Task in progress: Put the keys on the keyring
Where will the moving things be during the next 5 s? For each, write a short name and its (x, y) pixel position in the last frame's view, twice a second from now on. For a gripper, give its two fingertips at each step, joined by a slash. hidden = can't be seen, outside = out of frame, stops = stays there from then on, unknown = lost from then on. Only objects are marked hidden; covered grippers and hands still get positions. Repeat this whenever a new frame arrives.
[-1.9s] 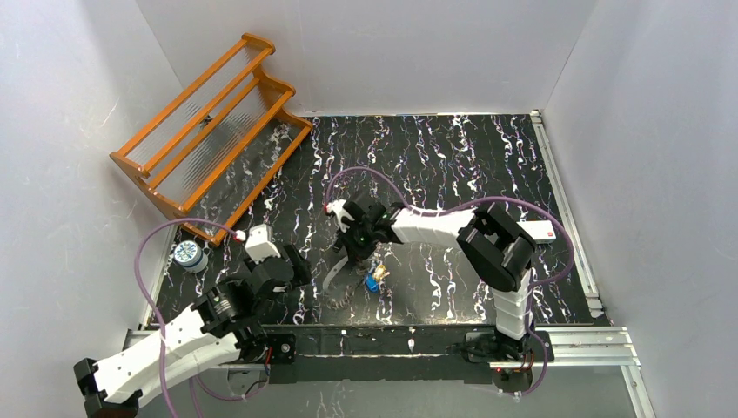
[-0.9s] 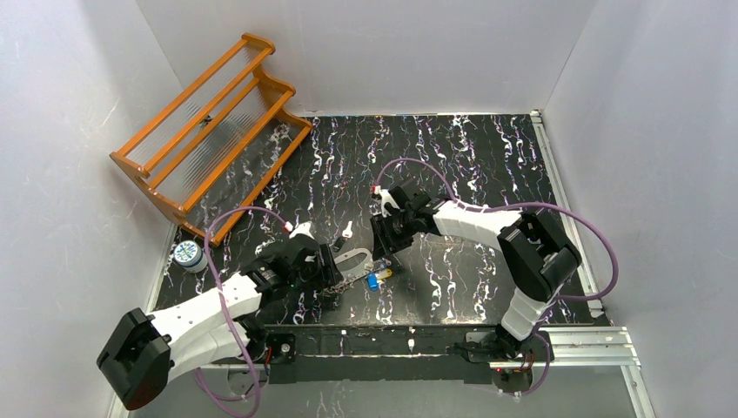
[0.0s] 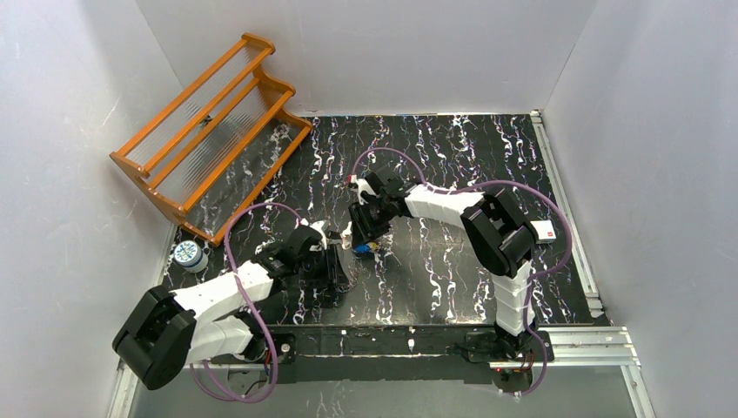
metal keyring plate: (347, 261) (345, 264) (343, 267) (343, 268) (344, 269) (344, 270) (344, 272) (344, 273) (347, 277) stops
key with blue tag: (362, 248) hidden hidden hidden (343, 246) hidden hidden hidden hidden hidden hidden
key with yellow tag: (372, 246) hidden hidden hidden hidden hidden (353, 233) hidden hidden (350, 235) (355, 234)
robot's left gripper: (337, 282)/(347, 281) (316, 271)/(335, 268) (309, 269)/(329, 265) (311, 268)/(330, 265) (319, 261)/(336, 261) (331, 263)/(344, 263) (339, 243)/(350, 255) (342, 247)/(348, 263) (350, 256)/(352, 268) (357, 259)/(358, 270) (361, 261)/(362, 268)
robot's right gripper: (354, 246)/(363, 243) (354, 258)/(369, 248) (350, 266)/(359, 258) (353, 259)/(353, 259) (350, 254)/(362, 247) (362, 272)/(362, 272) (363, 273)/(365, 272) (355, 267)/(355, 267) (361, 278)/(361, 278) (362, 258)/(362, 257) (372, 254)/(372, 254)

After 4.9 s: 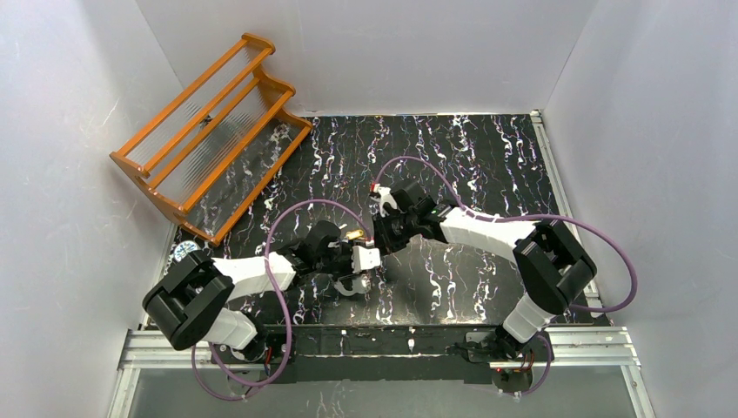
metal keyring plate: (349, 278) (353, 275) (359, 276) (365, 278) (376, 283) stops
key with blue tag: hidden hidden hidden (363, 253) hidden (379, 268) (379, 271) (377, 270) (377, 270) stops
key with yellow tag: (355, 234) (356, 233) (355, 238) (353, 242) (368, 248) (382, 249) (385, 248) (384, 247) (384, 248) (383, 248) (376, 248)
robot's left gripper: (361, 261)/(362, 269) (359, 260)/(359, 262) (359, 250)/(360, 252) (359, 254)/(360, 256) (373, 270)/(374, 272) (376, 271)/(377, 273) (375, 271)/(376, 273) (375, 270)/(375, 272) (375, 270)/(375, 272) (375, 271)/(375, 273) (366, 265)/(370, 277)
robot's right gripper: (371, 255)/(372, 254) (370, 251)/(379, 247) (369, 243)/(378, 233) (369, 249)/(371, 237) (374, 254)/(376, 245) (381, 271)/(381, 262) (379, 277)/(378, 272) (378, 274)/(378, 266) (379, 272)/(379, 264) (378, 273)/(378, 273) (373, 269)/(373, 269)

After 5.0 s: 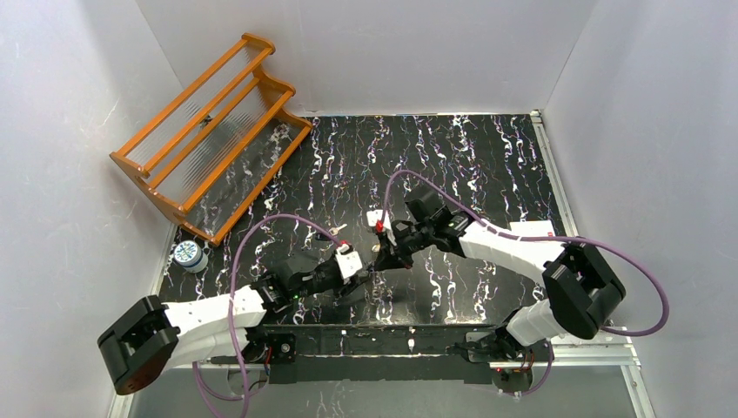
metal keyring plate: (371, 286) (374, 287) (374, 284) (374, 282) (375, 297) (379, 299) (381, 299) (376, 298) (370, 297) (367, 294) (364, 290)
key with blue tag: (371, 268) hidden (379, 254) (370, 266) (357, 291) (356, 299) (356, 300) (356, 297) (356, 293) (361, 282) (368, 264)
key with yellow tag: (376, 248) hidden (371, 254) hidden hidden hidden hidden hidden hidden hidden (356, 260)
robot's left gripper: (366, 265)/(370, 277) (372, 273)/(373, 277) (369, 265)/(371, 272) (363, 259)/(366, 266) (361, 270)/(363, 278) (363, 281)/(365, 290) (364, 284)/(366, 291) (361, 283)/(363, 289) stops
robot's right gripper: (373, 269)/(373, 269) (374, 275)/(374, 275) (375, 266)/(375, 266) (373, 269)/(373, 269) (365, 287)/(365, 287) (368, 290)/(368, 290) (367, 289)/(367, 289) (362, 282)/(362, 282) (362, 282)/(362, 282) (363, 280)/(363, 279) (371, 272)/(371, 262)

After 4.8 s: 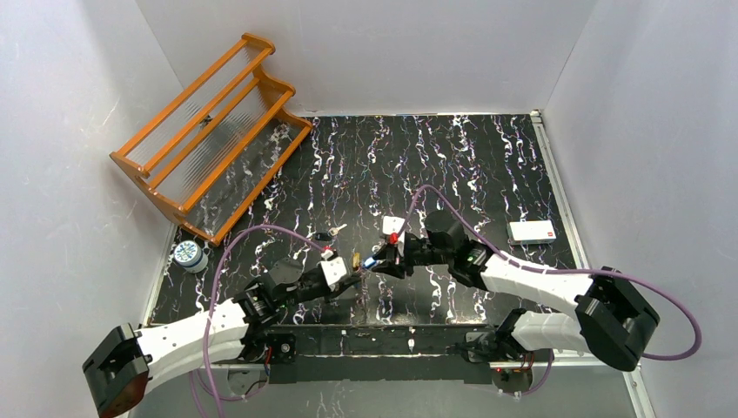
robot's left gripper: (361, 277)/(362, 279) (361, 275)/(362, 277) (361, 275)/(362, 277) (361, 276)/(362, 277) (341, 234)/(366, 262) (321, 215)/(357, 220) (312, 244)/(335, 237) (321, 232)/(333, 227) (326, 228)/(336, 225) (324, 230)/(337, 229) (329, 234)/(338, 236)
robot's right gripper: (371, 269)/(372, 259) (366, 276)/(366, 266) (364, 280)/(363, 275) (361, 277)/(361, 277) (368, 269)/(368, 269) (374, 270)/(374, 270) (372, 271)/(372, 271) stops

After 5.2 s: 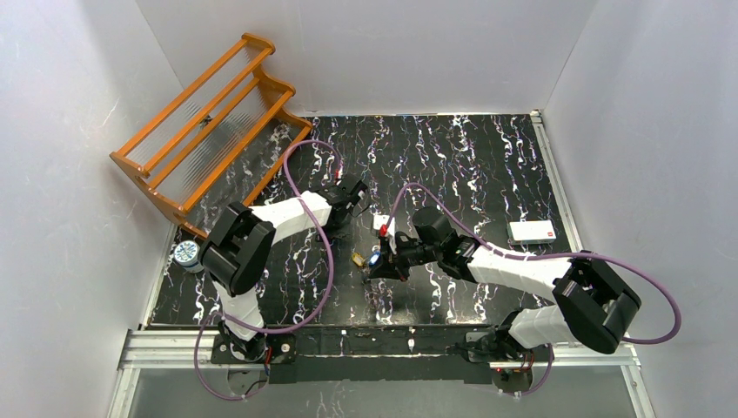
key with yellow tag: (359, 260) (358, 261) (359, 258) (363, 254) (369, 249) (372, 246) (372, 248) (366, 250) hidden (356, 253) (354, 253)
key with black tag: hidden hidden (330, 224) (337, 236) (348, 256) (357, 270) (360, 271) (362, 275) stops
robot's left gripper: (330, 234)/(334, 235) (332, 229)/(333, 230) (330, 211)/(332, 211) (336, 219)/(337, 220) (358, 247)/(359, 248) (357, 260)/(358, 261) (362, 271)/(363, 272) (365, 270)/(366, 271) (366, 271)/(367, 272) (361, 267)/(362, 268) (358, 270)/(359, 271)
robot's right gripper: (369, 274)/(369, 274) (370, 275)/(370, 275) (368, 267)/(368, 267) (371, 246)/(371, 246) (371, 251)/(371, 251) (371, 264)/(371, 264) (370, 268)/(370, 268) stops

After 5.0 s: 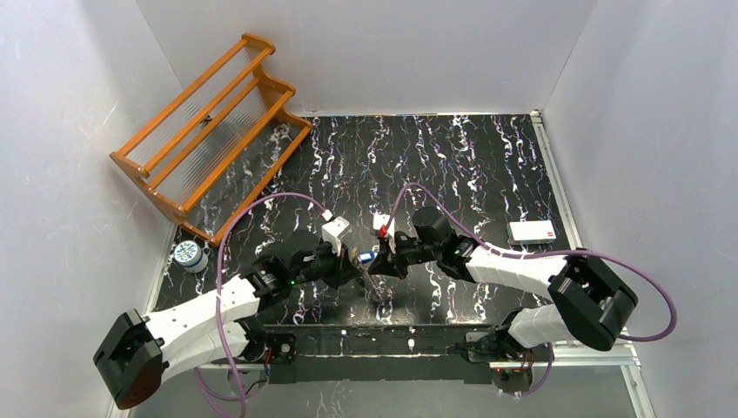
key with yellow tag: (354, 253) (354, 256) (361, 262) (360, 263) (361, 261) (360, 259) hidden hidden (370, 255) stops
robot's left gripper: (358, 270)/(359, 271) (349, 258)/(359, 269) (359, 274)/(362, 282) (364, 277)/(365, 281) (364, 274)/(365, 276) (364, 262)/(365, 264) stops
robot's right gripper: (368, 270)/(368, 270) (368, 272)/(368, 272) (367, 274)/(367, 274) (367, 275)/(367, 275) (367, 275)/(367, 275) (368, 270)/(368, 257) (367, 260)/(368, 252) (367, 267)/(368, 255) (366, 272)/(367, 260) (364, 269)/(364, 263) (364, 265)/(364, 265)

